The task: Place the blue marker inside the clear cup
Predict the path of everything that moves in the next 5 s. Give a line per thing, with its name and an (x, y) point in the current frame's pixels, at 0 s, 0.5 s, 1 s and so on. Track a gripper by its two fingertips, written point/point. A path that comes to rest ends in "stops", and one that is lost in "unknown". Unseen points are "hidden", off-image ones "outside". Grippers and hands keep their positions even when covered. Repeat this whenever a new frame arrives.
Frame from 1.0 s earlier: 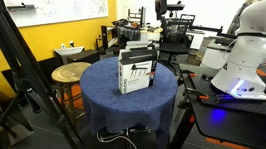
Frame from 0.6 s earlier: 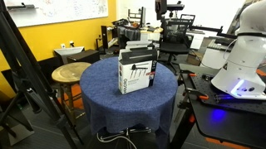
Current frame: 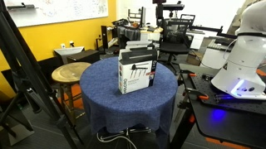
gripper: (158, 25)/(159, 27) (154, 38)/(152, 41) (147, 52)/(142, 55) (146, 60)/(140, 64) (147, 61)/(139, 64) (149, 63)/(142, 66) (147, 64)/(144, 65) (145, 63)/(144, 64) (144, 58)/(143, 59) (137, 49)/(136, 50) (128, 44)/(127, 45)

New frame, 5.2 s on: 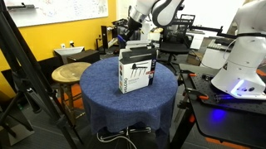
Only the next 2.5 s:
blue marker: (125, 42) (118, 41) (117, 45) (119, 47) hidden hidden
gripper: (125, 42)/(123, 43) (118, 41)/(117, 42) (117, 47)/(116, 48) (120, 48)/(119, 49) (123, 45)/(120, 49) (125, 47)/(121, 51)

